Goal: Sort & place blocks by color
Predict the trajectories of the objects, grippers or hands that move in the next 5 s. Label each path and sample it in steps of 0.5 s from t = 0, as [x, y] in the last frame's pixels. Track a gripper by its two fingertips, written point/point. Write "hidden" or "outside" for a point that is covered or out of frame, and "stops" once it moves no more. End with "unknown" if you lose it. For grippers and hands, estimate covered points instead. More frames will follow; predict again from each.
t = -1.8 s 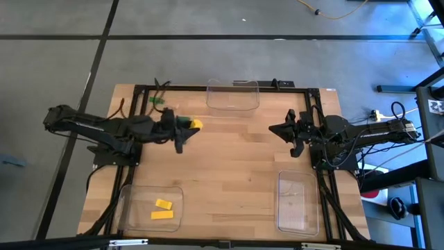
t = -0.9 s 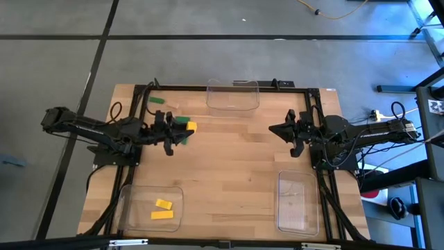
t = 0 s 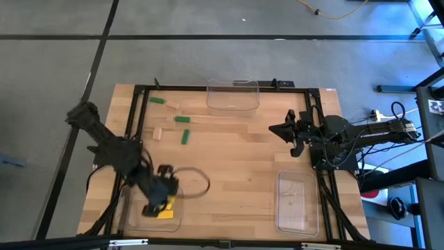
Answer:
small yellow block: [170, 200] hidden hidden hidden [149, 208] stops
robot's left gripper: [171, 196]/[169, 202] [150, 205]/[148, 211] [152, 203]/[151, 209] [149, 203]/[147, 213] [145, 205]/[142, 215] [177, 171]/[176, 180] [185, 126]/[185, 134] [186, 121]/[187, 127] [187, 122]/[187, 126] [186, 115]/[187, 119] [161, 114]/[168, 119]

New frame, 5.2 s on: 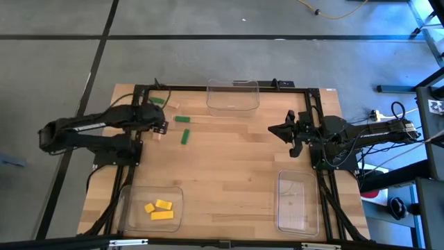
long plain wooden block: [157, 133] [157, 133] hidden hidden [196, 120] [213, 124] [226, 131] [228, 132] [235, 132] [247, 131] [261, 167]
robot's left gripper: [149, 123]/[159, 125] [153, 132]/[162, 132] [154, 135]/[162, 135] [163, 132]/[167, 132] [199, 112]/[200, 116] [219, 127]/[220, 131] [229, 133]/[229, 138] [230, 133]/[230, 138] [230, 133]/[230, 139] [212, 119]/[211, 127] [199, 106]/[199, 115]
robot's right gripper: [268, 129]/[268, 128] [268, 129]/[268, 129] [269, 129]/[268, 129] [269, 128]/[269, 128] [268, 125]/[268, 125] [246, 131]/[247, 125] [227, 136]/[228, 124] [225, 136]/[225, 127] [225, 136]/[225, 131] [244, 134]/[244, 128] [256, 162]/[254, 158]

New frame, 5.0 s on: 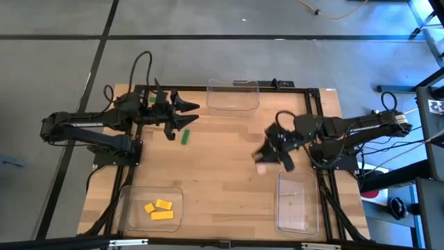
long plain wooden block: [261, 167] hidden hidden hidden [291, 201] stops
robot's left gripper: [199, 106]/[199, 115] [200, 104]/[200, 113] [200, 102]/[200, 110] [200, 102]/[200, 110] [200, 102]/[200, 110] [200, 103]/[200, 111] [201, 110]/[201, 119] [201, 112]/[201, 122] [187, 101]/[193, 106] [165, 117]/[175, 119] [166, 118]/[177, 118]
robot's right gripper: [256, 162]/[254, 158] [287, 205]/[288, 201] [285, 199]/[289, 195] [286, 200]/[290, 194] [284, 199]/[286, 192] [235, 149]/[235, 140] [246, 139]/[245, 132] [248, 137]/[248, 129] stops

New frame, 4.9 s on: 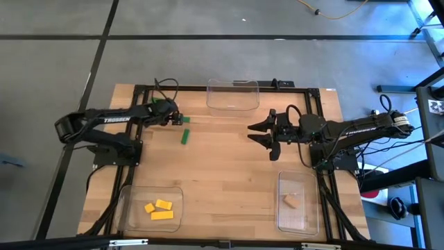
small plain wooden cube: hidden hidden hidden hidden hidden hidden hidden [185, 107] [194, 117] [203, 126] [211, 132]
robot's left gripper: [166, 118]/[176, 119] [166, 118]/[176, 118] [165, 115]/[175, 114] [165, 115]/[175, 115] [164, 120]/[172, 119] [166, 118]/[172, 119] [178, 101]/[182, 103] [188, 105]/[188, 110] [202, 123]/[202, 128] [201, 122]/[201, 128] [208, 126]/[208, 132]

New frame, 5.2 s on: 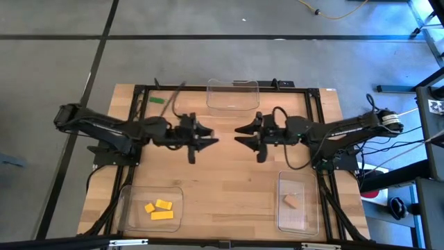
small plain wooden cube: [214, 135] [219, 135] [223, 137] [224, 139] [228, 135] [242, 137] [261, 142] [265, 138] [268, 139] [270, 145] hidden
robot's left gripper: [218, 133]/[218, 139] [220, 135]/[220, 142] [227, 134]/[227, 141] [228, 133]/[227, 140] [227, 132]/[227, 140] [208, 124]/[210, 133] [198, 125]/[198, 132] [193, 122]/[193, 130] stops
robot's right gripper: [235, 138]/[235, 130] [232, 141]/[232, 136] [224, 138]/[227, 138] [223, 139]/[226, 139] [224, 139]/[225, 139] [248, 138]/[250, 135] [259, 147]/[260, 142] [264, 140]/[263, 135] [264, 140]/[263, 136] [276, 171]/[276, 167] [296, 202]/[299, 197]

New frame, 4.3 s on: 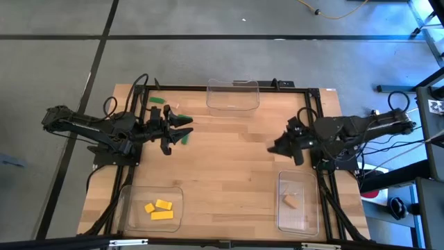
small plain wooden cube: [270, 145] hidden hidden hidden hidden hidden hidden hidden [294, 192] stops
robot's right gripper: [268, 150]/[268, 146] [290, 204]/[292, 198] [295, 198]/[299, 193] [294, 196]/[299, 192] [294, 196]/[299, 191] [294, 197]/[299, 192] [292, 200]/[300, 191] [293, 206]/[297, 195] [253, 178]/[256, 167] [262, 162]/[263, 153] [262, 148]/[260, 135]

